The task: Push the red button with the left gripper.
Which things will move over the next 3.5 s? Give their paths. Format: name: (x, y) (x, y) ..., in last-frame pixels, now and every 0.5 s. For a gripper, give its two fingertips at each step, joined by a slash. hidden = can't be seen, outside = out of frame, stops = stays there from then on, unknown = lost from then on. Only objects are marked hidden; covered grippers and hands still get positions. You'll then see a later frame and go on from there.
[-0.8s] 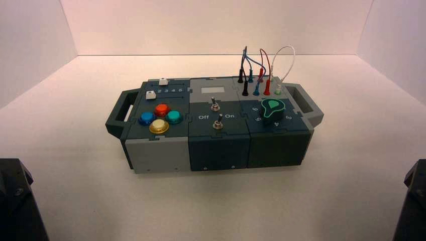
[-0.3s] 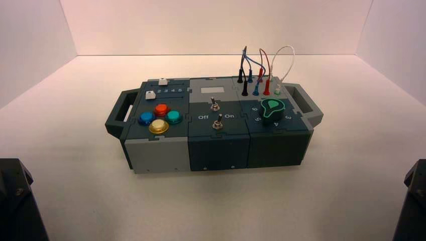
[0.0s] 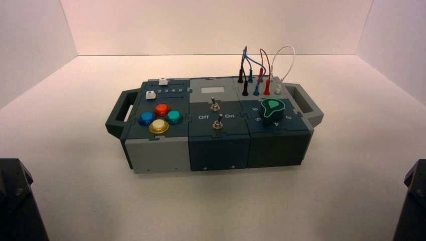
robot's left gripper: outside (92, 1)/(92, 1) (120, 25)/(120, 25) (156, 66)/(156, 66) (159, 92)/(159, 92) (159, 107)/(159, 107) (162, 109)/(162, 109) (160, 100)/(160, 100)
robot's right gripper: outside outside outside (285, 2)/(286, 2) (284, 5)/(284, 5) (284, 5)/(284, 5) (282, 6)/(282, 6) outside

